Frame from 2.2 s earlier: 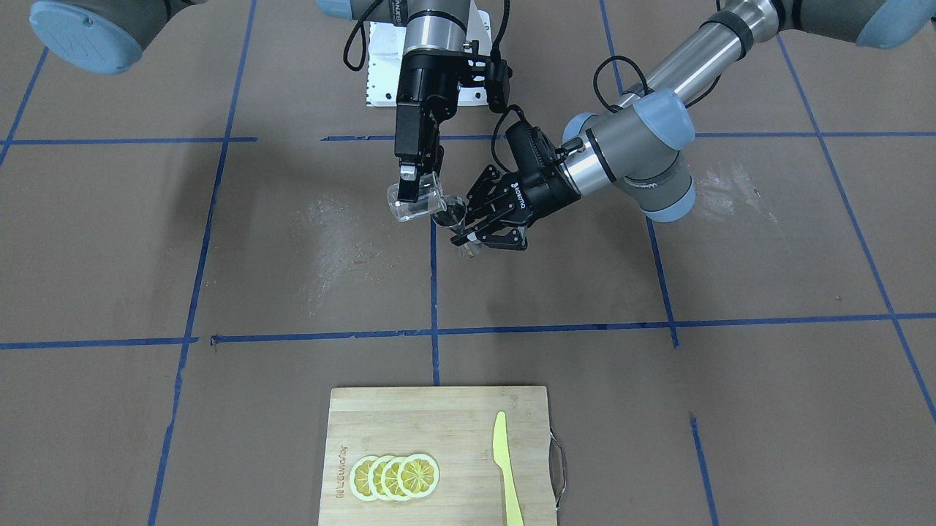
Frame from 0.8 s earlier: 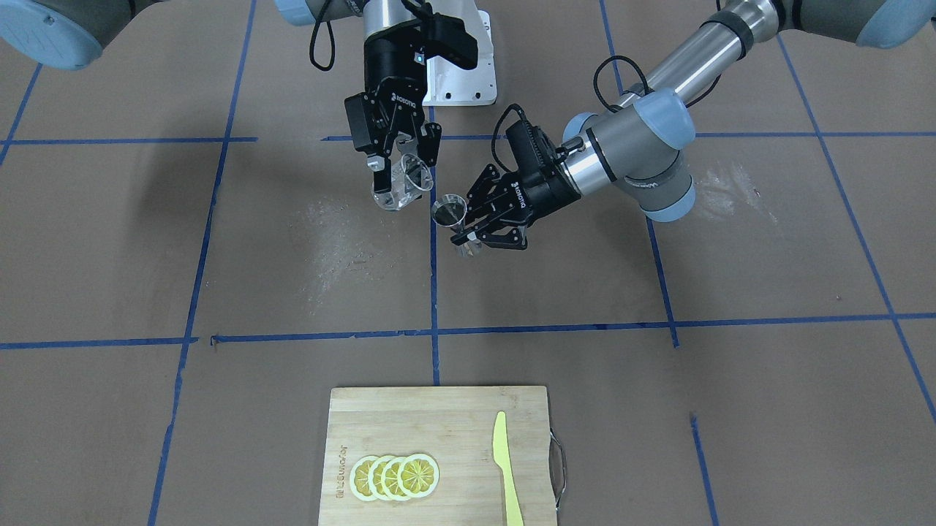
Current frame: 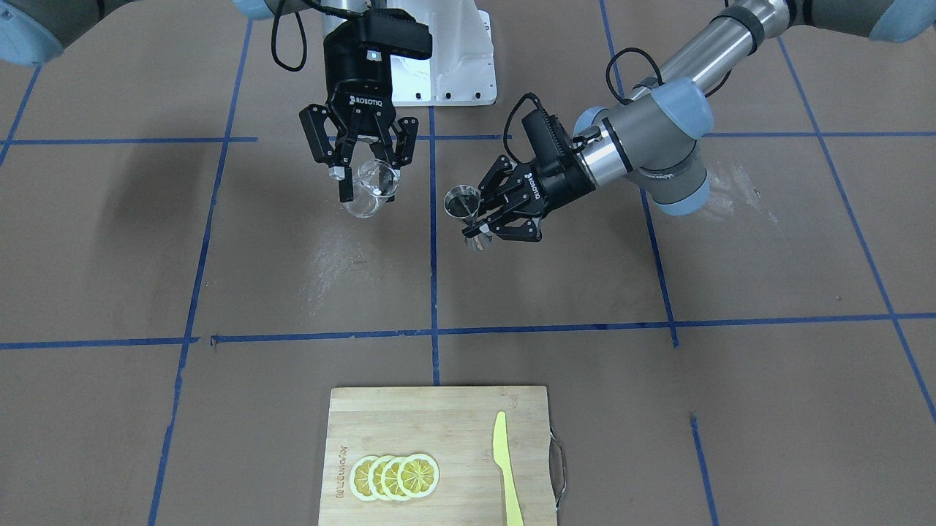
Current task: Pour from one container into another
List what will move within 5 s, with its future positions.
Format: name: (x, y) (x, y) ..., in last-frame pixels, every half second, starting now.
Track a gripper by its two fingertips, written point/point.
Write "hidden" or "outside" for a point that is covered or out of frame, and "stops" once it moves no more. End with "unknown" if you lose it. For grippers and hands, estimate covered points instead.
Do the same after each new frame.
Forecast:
clear glass measuring cup: (370, 188) (359, 194) (349, 197) (342, 197) (336, 197) stops
steel double-cone jigger: (469, 216) (526, 207) (588, 195) (661, 176) (733, 157) (737, 152) (725, 153) (715, 153) (707, 153) (699, 154) (695, 154)
robot's left gripper: (462, 235)/(458, 224) (507, 232)/(503, 220) (571, 217)/(564, 207) (659, 198)/(649, 189) (733, 176)/(722, 167) (738, 170)/(728, 161) (714, 170)/(704, 163) (718, 175)/(707, 170) (716, 170)/(705, 167) (700, 169)/(688, 167) (695, 169)/(684, 167)
robot's right gripper: (390, 207)/(354, 207) (374, 216)/(336, 216) (364, 218)/(326, 217) (352, 219)/(313, 218) stops

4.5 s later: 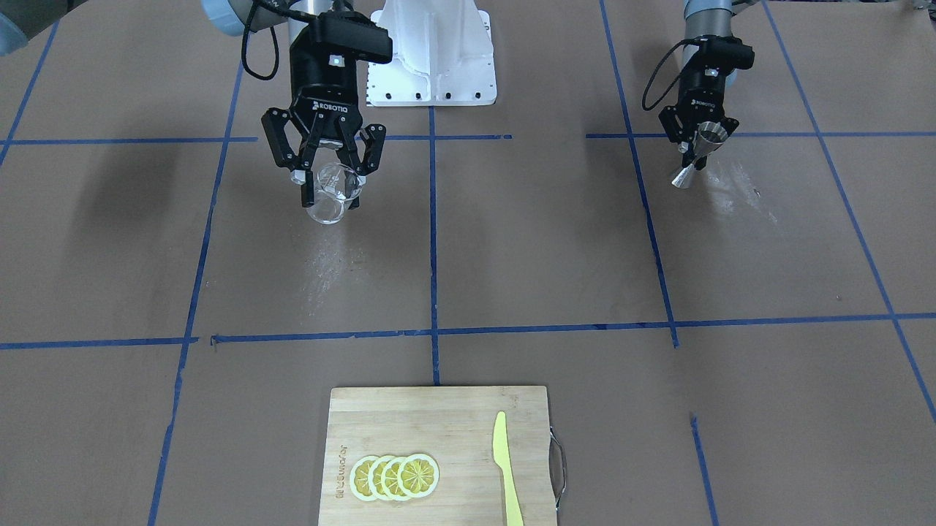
steel double-cone jigger: (699, 153) (696, 154) (692, 157) (690, 164) (687, 169) (684, 174) (688, 178) (688, 182) (687, 186) stops
robot's left gripper: (701, 169)/(690, 167) (695, 169)/(684, 167) (686, 171)/(674, 169) (683, 178)/(672, 175) (683, 185)/(672, 182) (682, 188)/(672, 185) (685, 192)/(675, 189) (682, 194)/(671, 190) (682, 197)/(671, 194) (683, 205)/(672, 201) (680, 206)/(669, 202)

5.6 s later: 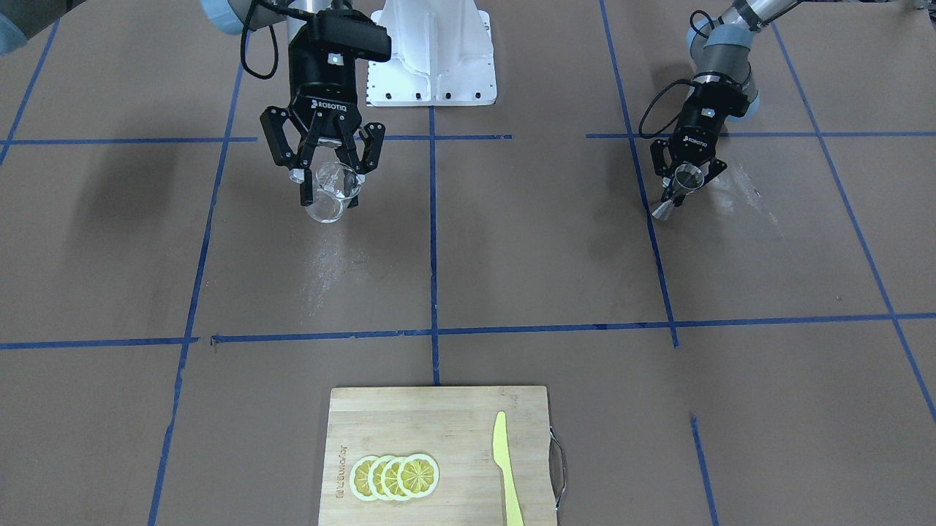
robot's left gripper: (676, 206)/(665, 202) (676, 207)/(665, 203) (676, 207)/(665, 203) (676, 208)/(666, 204) (675, 209)/(665, 205) (676, 210)/(663, 205) (678, 211)/(661, 205) (687, 211)/(655, 200) (697, 205)/(651, 187) (699, 200)/(653, 180) (707, 193)/(659, 172)

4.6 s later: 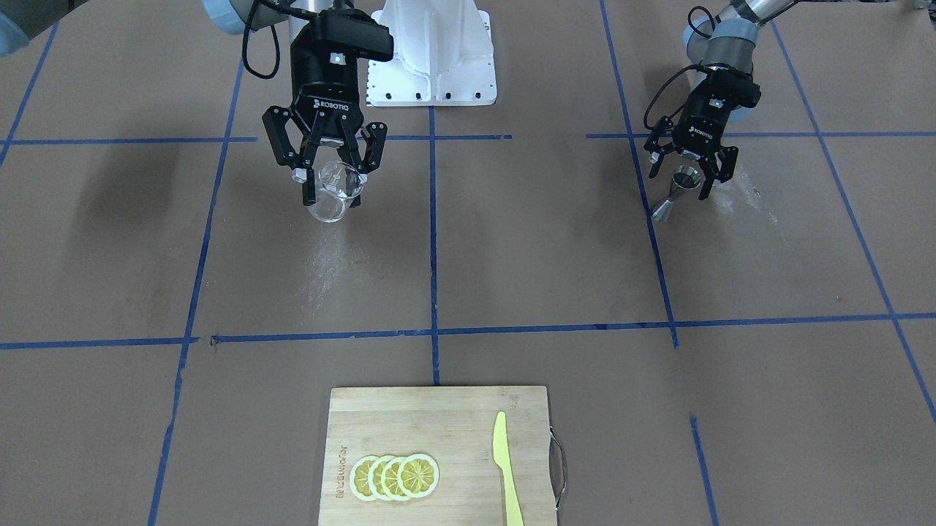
robot's left gripper: (700, 199)/(653, 179) (710, 191)/(662, 170) (741, 191)/(691, 167) (783, 215)/(728, 190) (836, 263)/(775, 240) (935, 294)/(862, 272) outside outside outside outside outside

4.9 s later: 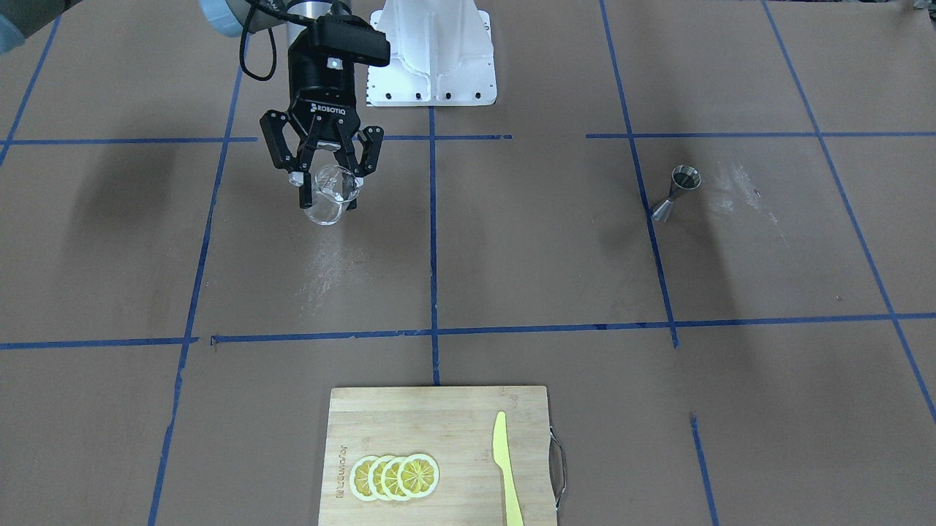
clear glass measuring cup: (331, 194) (308, 201) (255, 218) (207, 233) (196, 236) (186, 239) (181, 241) (182, 240) (184, 239) (178, 236) (175, 234)
robot's right gripper: (347, 216)/(308, 215) (322, 223)/(283, 223) (269, 232)/(229, 233) (227, 251)/(190, 252) (212, 265)/(180, 268) (196, 259)/(164, 262) (199, 254)/(168, 257) (199, 254)/(169, 257) (203, 252)/(173, 255) (208, 249)/(172, 253) (219, 242)/(164, 248)

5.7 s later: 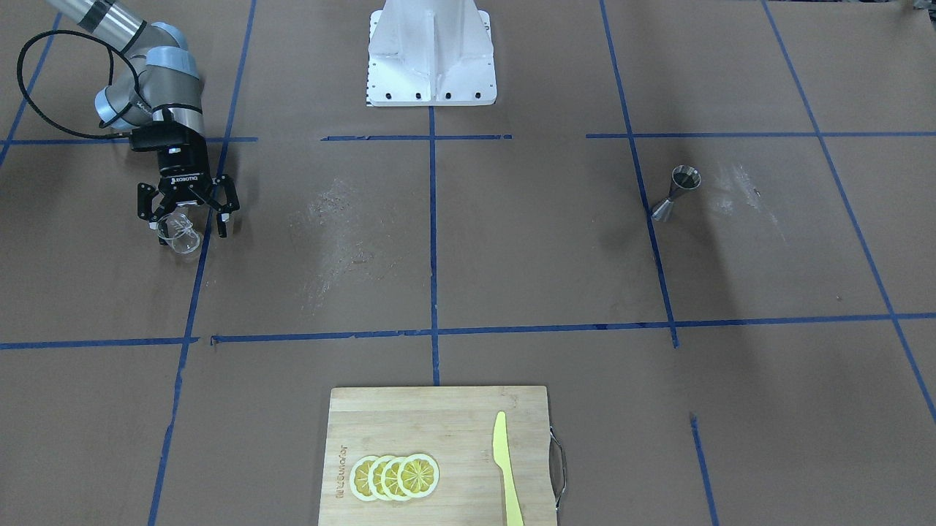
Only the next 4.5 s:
robot's right gripper: (224, 241)/(170, 248) (223, 240)/(170, 248) (219, 242)/(165, 248) (217, 243)/(168, 249) (217, 241)/(163, 248) (218, 235)/(161, 242) (200, 247)/(139, 254) (142, 298)/(75, 306) (40, 325)/outside outside

